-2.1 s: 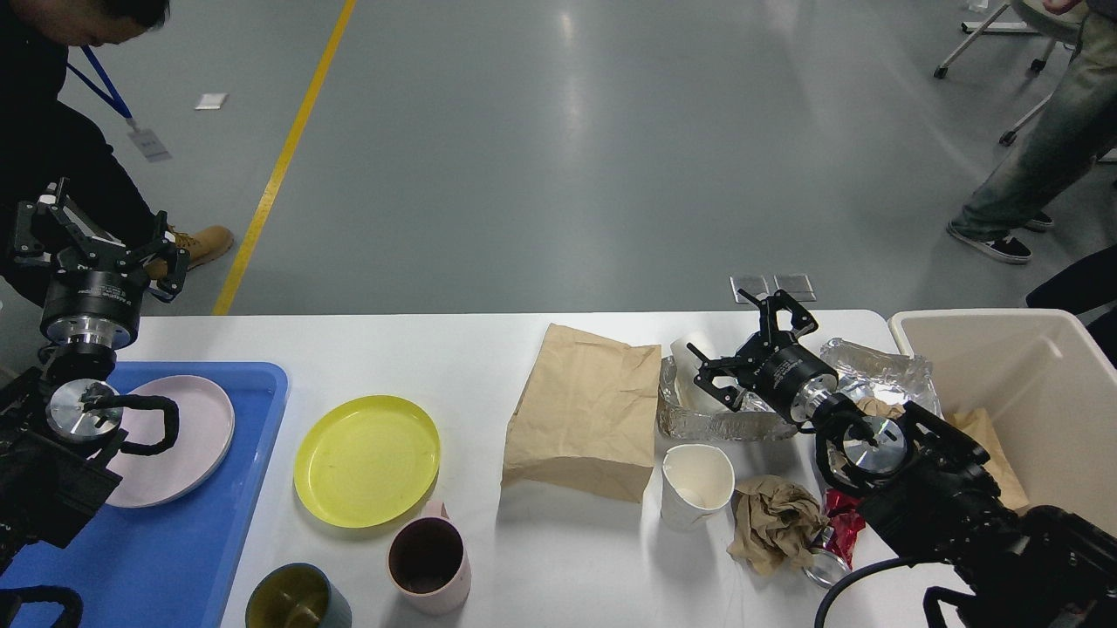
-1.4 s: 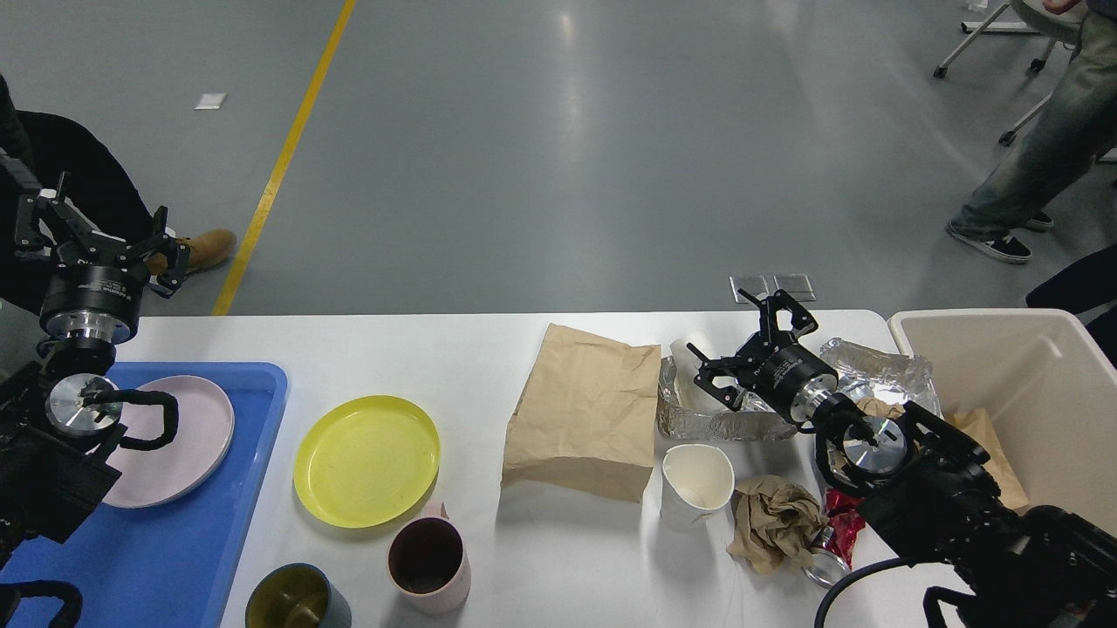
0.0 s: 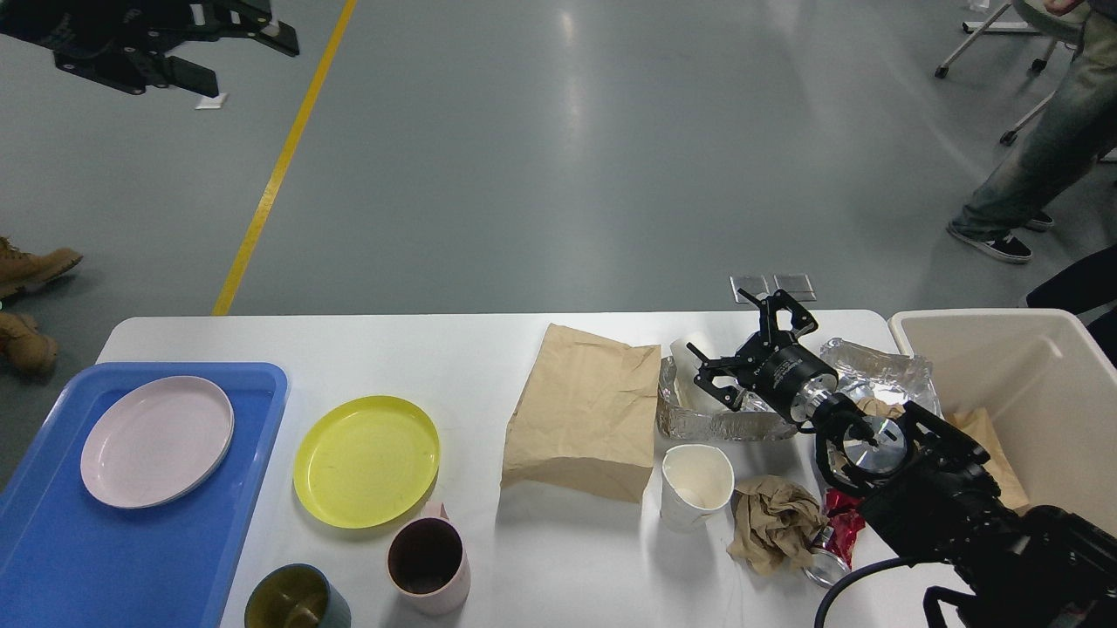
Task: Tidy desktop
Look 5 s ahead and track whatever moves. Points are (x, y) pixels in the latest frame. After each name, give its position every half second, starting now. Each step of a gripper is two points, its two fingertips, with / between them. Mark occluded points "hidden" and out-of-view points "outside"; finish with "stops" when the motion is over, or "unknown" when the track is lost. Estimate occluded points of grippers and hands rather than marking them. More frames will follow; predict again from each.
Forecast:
robot's left gripper: (295, 44)/(219, 80) (386, 77)/(303, 100) (364, 252)/(270, 262) (246, 342)/(139, 320) (267, 352)/(154, 336) (261, 402)/(152, 386) (259, 398)/(158, 389) (278, 517)/(189, 513) (251, 587)/(162, 580) (238, 587)/(152, 574) (275, 599)/(192, 590)

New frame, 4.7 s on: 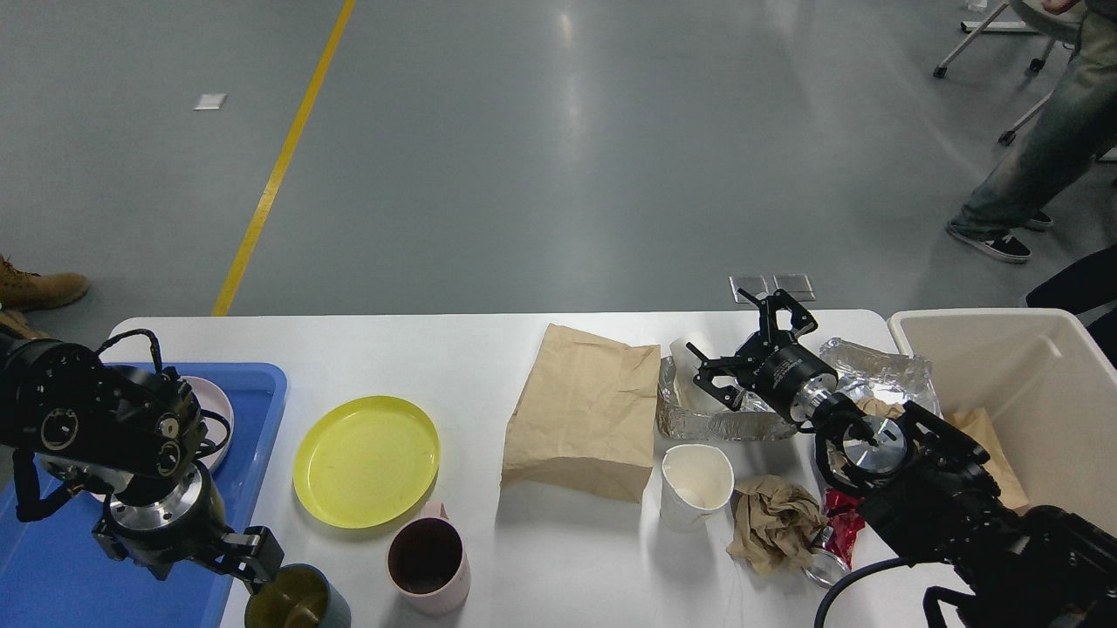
dark teal mug: (298, 604) (298, 604) (298, 604) (298, 604) (298, 604) (303, 604) (305, 611) (283, 593) (190, 514) (79, 417) (10, 516)
robot's left gripper: (251, 584)/(167, 572) (275, 600)/(192, 596) (293, 602)/(212, 601) (299, 610)/(220, 612) (305, 611)/(239, 612) (291, 626)/(278, 626) outside (249, 625)/(249, 625) (160, 538)/(160, 538) (37, 387)/(37, 387) outside

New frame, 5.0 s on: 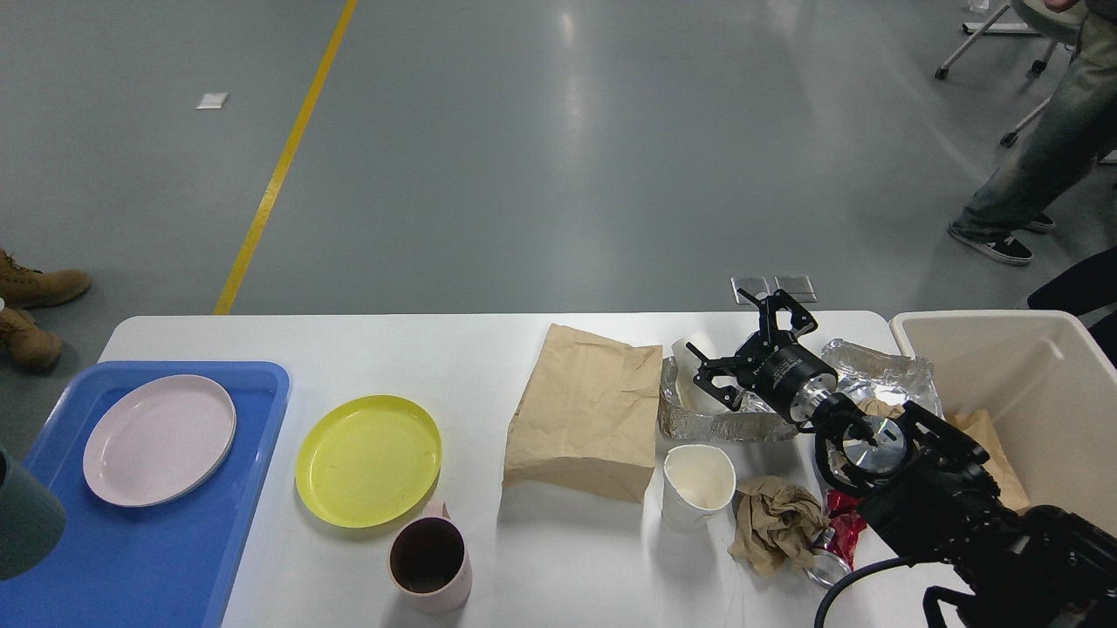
dark teal mug: (10, 516) (7, 522) (7, 546) (25, 570) (28, 569) stops
robot's left gripper: outside outside outside outside outside (25, 582)/outside outside outside (126, 214)/(13, 218) (182, 136)/(62, 133) (289, 348)/(195, 342)

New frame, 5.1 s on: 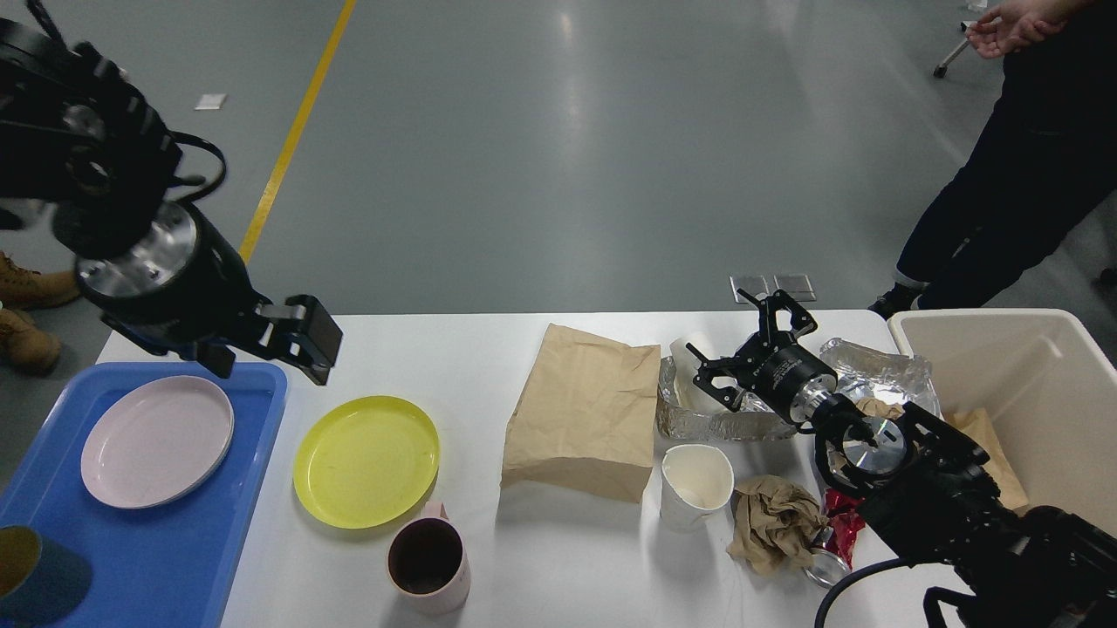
pink mug: (429, 562) (429, 562) (429, 562) (429, 562) (429, 562) (429, 562) (425, 564) (407, 571) stops
robot's left gripper: (309, 362)/(219, 356) (372, 458)/(297, 451) (377, 526)/(305, 520) (394, 536)/(324, 530) (422, 547)/(353, 535) (415, 560)/(347, 550) (408, 565)/(370, 560) (368, 577)/(368, 577) (370, 575)/(370, 575) (365, 556)/(365, 556) (365, 562)/(365, 562)

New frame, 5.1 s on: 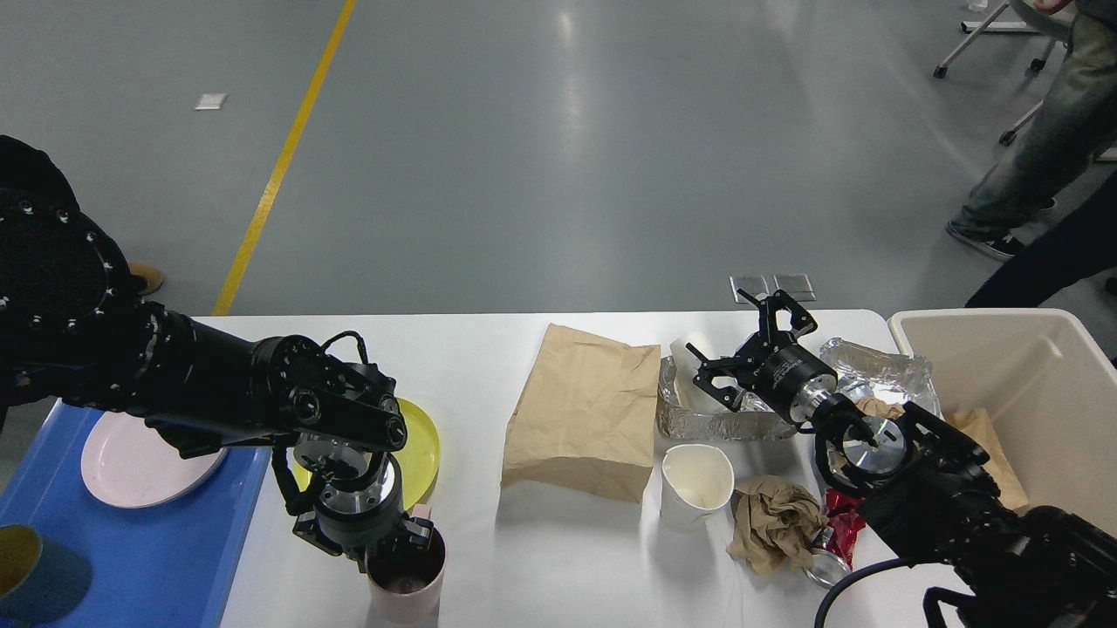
pink mug: (405, 567) (393, 560) (377, 551) (320, 534) (223, 530) (125, 525) (87, 534) (115, 539) (135, 552) stops
robot's left gripper: (366, 564)/(366, 564) (365, 563)/(365, 563) (344, 553)/(344, 553) (297, 520)/(297, 520) (196, 500)/(196, 500) (80, 527)/(80, 527) (7, 549)/(7, 549) (78, 544)/(78, 544) (88, 557)/(88, 557) (114, 558)/(114, 559) (123, 554)/(84, 560)

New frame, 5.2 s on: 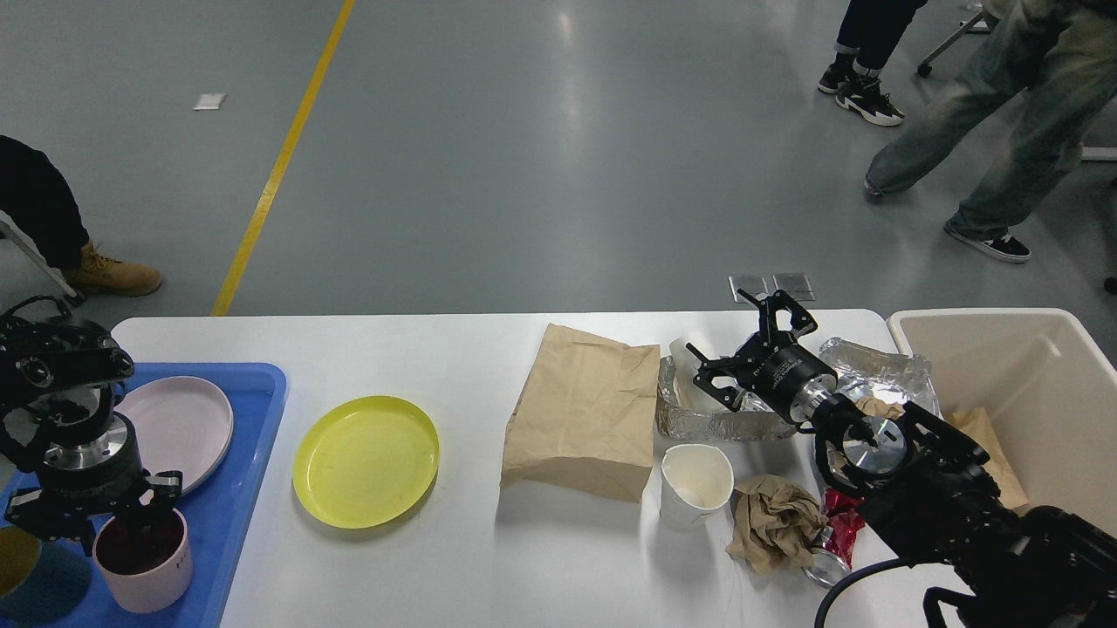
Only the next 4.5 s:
robot's left gripper: (136, 542)/(78, 551) (115, 483)/(31, 493) (97, 220)/outside (115, 246)/(13, 251) (120, 286)/(13, 289) (220, 337)/(144, 348) (268, 403)/(194, 426) (313, 418)/(249, 449) (329, 444)/(268, 476) (320, 459)/(260, 492)

